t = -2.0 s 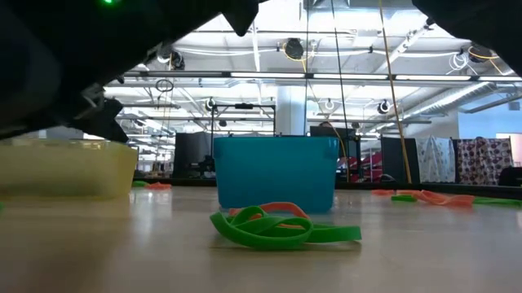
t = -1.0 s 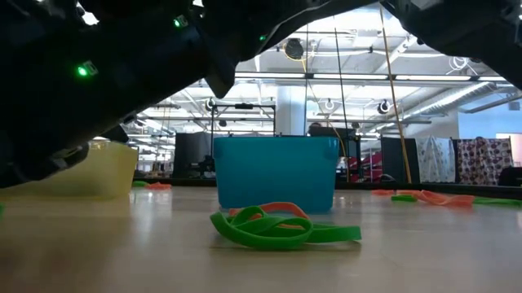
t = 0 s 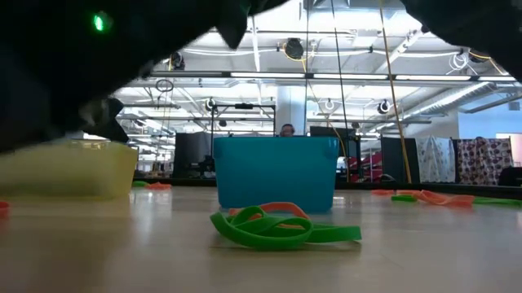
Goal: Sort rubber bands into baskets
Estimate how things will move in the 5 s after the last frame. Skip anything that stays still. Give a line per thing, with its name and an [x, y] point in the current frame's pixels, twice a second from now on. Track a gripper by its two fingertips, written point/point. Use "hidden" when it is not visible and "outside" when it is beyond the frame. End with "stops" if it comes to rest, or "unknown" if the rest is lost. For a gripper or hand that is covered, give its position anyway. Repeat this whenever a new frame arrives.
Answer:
orange rubber band: [2, 208] [3, 212] [25, 164] [51, 103] [180, 78] [273, 57] [278, 64] [272, 101] hidden hidden hidden
robot's left gripper: [123, 137]/[129, 139] [123, 137]/[129, 139] [123, 137]/[129, 139] [123, 137]/[129, 140] [123, 139]/[129, 142] [125, 142]/[130, 144] [174, 110]/[179, 106] [199, 103]/[201, 98] [203, 107]/[207, 106] [183, 144]/[190, 145] [147, 147]/[154, 151]
robot's right gripper: outside outside outside [23, 108]/[23, 108] [248, 78]/[248, 78] [285, 35]/[285, 35] [288, 81]/[288, 81] [285, 105]/[285, 105] [274, 123]/[276, 125] [271, 107]/[272, 108] [240, 99]/[243, 101]

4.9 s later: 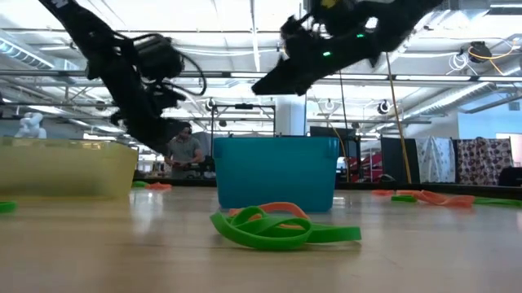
orange rubber band: [156, 186] [156, 186] [156, 186] [156, 186] [156, 186] [157, 186] [186, 164] [218, 127] [222, 117] [226, 109] [231, 105]
robot's left gripper: [160, 150]/[166, 153] [117, 139]/[125, 143] [118, 145]/[125, 149] [152, 168]/[157, 170] [154, 189]/[157, 190] [161, 191]/[162, 191] [207, 156]/[207, 156] [231, 112]/[231, 112] [232, 105]/[231, 105] [237, 92]/[237, 92] [239, 88]/[239, 88]
robot's right gripper: [252, 91]/[254, 94] [175, 143]/[180, 144] [160, 161]/[166, 160] [200, 148]/[203, 147] [257, 93]/[258, 95] [269, 113]/[270, 115] [256, 98]/[258, 98] [242, 98]/[240, 97] [239, 95]/[236, 90] [239, 94]/[236, 89] [236, 86]/[235, 83]

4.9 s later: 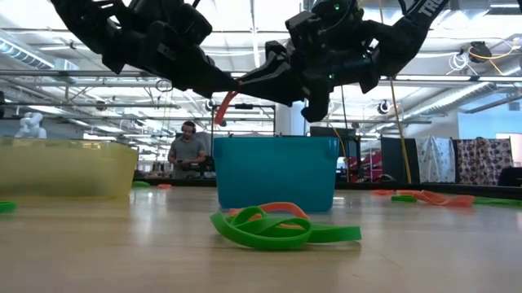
orange rubber band: [228, 103] [243, 112] hidden hidden hidden hidden hidden hidden hidden hidden hidden
orange rubber band: [407, 193] [407, 193] [407, 193] [407, 193] [407, 193] [407, 193] [407, 193] [407, 193] [404, 189] [373, 167] [322, 134]
robot's left gripper: [239, 87]/[239, 87] [238, 101]/[236, 99] [213, 104]/[217, 109] [177, 125]/[182, 132] [178, 125]/[184, 131] [196, 128]/[204, 130] [210, 132]/[217, 135] stops
robot's right gripper: [236, 86]/[234, 82] [245, 97]/[245, 97] [286, 67]/[286, 67] [287, 99]/[285, 101] [308, 107]/[301, 113] [376, 135]/[377, 133] [389, 169]/[395, 168] [403, 192]/[409, 190] [404, 192]/[404, 192] [379, 164]/[379, 164] [314, 128]/[314, 128]

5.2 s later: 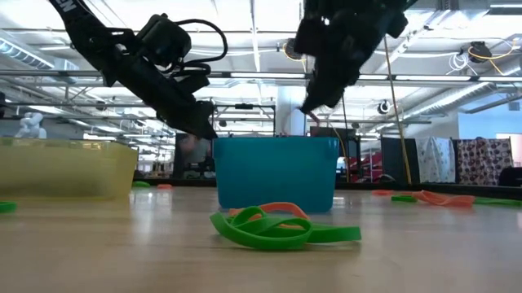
orange rubber band: [302, 121] [282, 122] hidden hidden hidden hidden hidden hidden hidden hidden hidden
robot's left gripper: [211, 136]/[218, 139] [212, 137]/[219, 139] [213, 136]/[219, 139] [215, 134]/[221, 137] [221, 127]/[228, 129] [216, 142]/[221, 143] [217, 141]/[223, 143] [216, 143]/[221, 144] [214, 144]/[214, 147] [193, 104]/[194, 107] [191, 82]/[190, 80]
robot's right gripper: [303, 112]/[303, 112] [293, 131]/[292, 131] [310, 116]/[306, 122] [453, 128]/[443, 139] outside outside outside [349, 20]/[349, 20] [295, 71]/[295, 71] [291, 108]/[291, 108] [295, 107]/[296, 111]

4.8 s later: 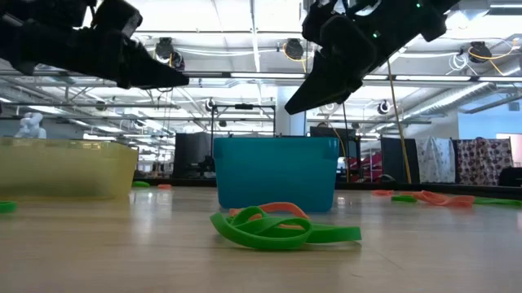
orange rubber band: [454, 200] [454, 200] [454, 200] [454, 200] [454, 199] [455, 199] [454, 200] [454, 200] [455, 198] [457, 192] [471, 178]
orange rubber band: [431, 197] [431, 197] [431, 197] [431, 197] [431, 197] [431, 197] [431, 197] [431, 197] [432, 194] [433, 187] [447, 176]
robot's right gripper: [287, 110]/[288, 112] [374, 133]/[371, 135] [435, 177]/[430, 175] [442, 199]/[441, 199] [434, 197]/[434, 198] [435, 202]/[435, 202] [414, 161]/[414, 161] [423, 180]/[425, 180] [433, 197]/[435, 195] [434, 193]/[434, 193] [434, 155]/[434, 155]

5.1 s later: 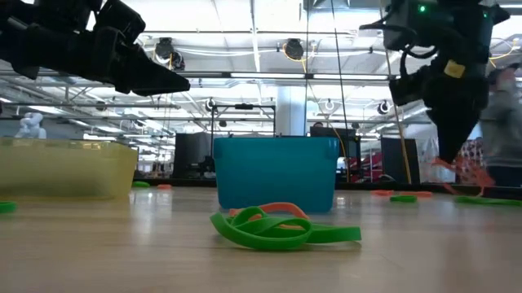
orange rubber band: [475, 174] [467, 200] [467, 200] [458, 193] [415, 141] [360, 99] [281, 96] hidden hidden hidden hidden
orange rubber band: [450, 174] [437, 199] stops
robot's right gripper: [446, 164]/[446, 164] [437, 165]/[437, 165] [458, 188]/[457, 189] [476, 209]/[472, 207] [466, 171]/[465, 171] [348, 78]/[348, 78] [276, 97]/[276, 98] [298, 115]/[296, 116] [350, 141]/[352, 142] [406, 174]/[411, 172] [426, 188]/[431, 185]

